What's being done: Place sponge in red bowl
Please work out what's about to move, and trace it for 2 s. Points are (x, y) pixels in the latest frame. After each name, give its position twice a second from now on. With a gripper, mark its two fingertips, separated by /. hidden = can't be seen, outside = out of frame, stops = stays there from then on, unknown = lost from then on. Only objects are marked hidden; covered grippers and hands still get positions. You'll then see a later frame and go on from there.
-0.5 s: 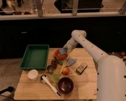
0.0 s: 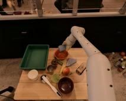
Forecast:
blue-gray sponge: (62, 48) (61, 48) (60, 49) (60, 49) (61, 50)
robot's right gripper: (65, 49)/(64, 49) (63, 49)/(63, 49) (63, 51)/(61, 48) (65, 53)/(60, 46) (66, 54)/(60, 45)

